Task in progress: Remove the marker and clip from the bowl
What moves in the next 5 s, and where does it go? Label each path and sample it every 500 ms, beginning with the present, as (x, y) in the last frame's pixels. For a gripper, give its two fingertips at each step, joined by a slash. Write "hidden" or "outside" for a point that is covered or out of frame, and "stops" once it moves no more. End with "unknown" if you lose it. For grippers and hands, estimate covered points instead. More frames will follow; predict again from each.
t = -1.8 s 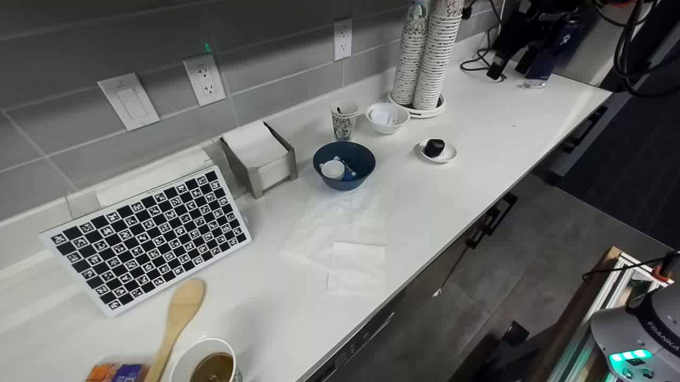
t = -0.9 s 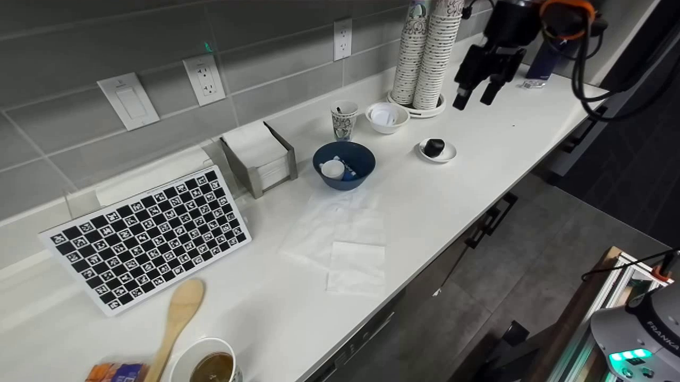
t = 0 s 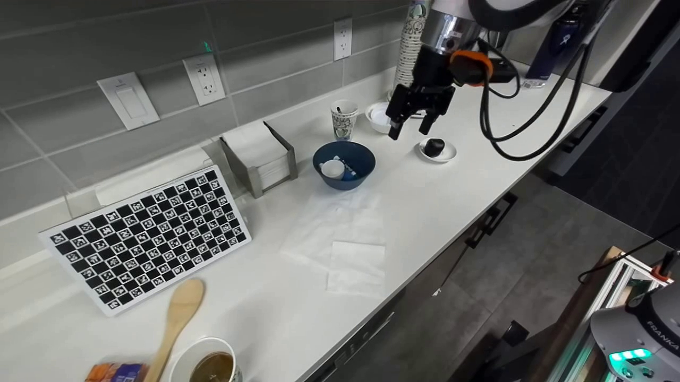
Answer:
gripper: (423, 133)/(395, 138) (383, 145)/(357, 149) (363, 153)/(342, 157) (356, 158)/(345, 159) (358, 169)/(345, 171) (351, 172)/(347, 172) (350, 172)/(347, 173) (355, 170)/(339, 174) (348, 174)/(342, 176) (350, 175)/(348, 175) (351, 159)/(340, 162)

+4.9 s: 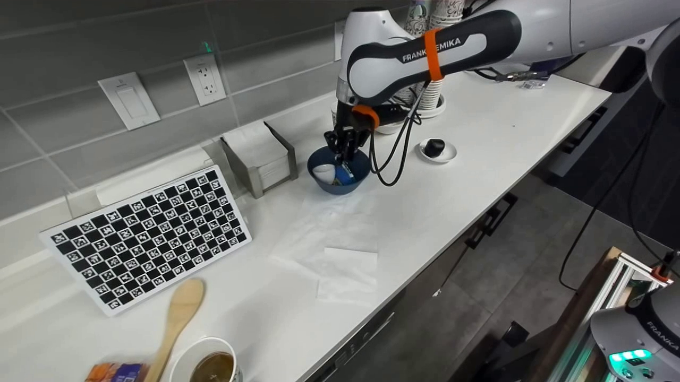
green-capped marker: (344, 169) (345, 168) (345, 167) (345, 167) (345, 167) (345, 167) (344, 159) (345, 133) (370, 134) (400, 140) (394, 159)
black binder clip: hidden hidden hidden hidden hidden hidden hidden (338, 142) (364, 144) (395, 149) (388, 158)
gripper: (350, 160)/(341, 162) (361, 163)/(339, 170) (359, 165)/(339, 167) (349, 162)/(333, 161) (353, 160)/(337, 160) (346, 165)/(332, 166) (339, 164)/(333, 164) (339, 142)/(332, 141) (357, 138)/(350, 136) (397, 150)/(391, 150) (395, 161)/(388, 160)

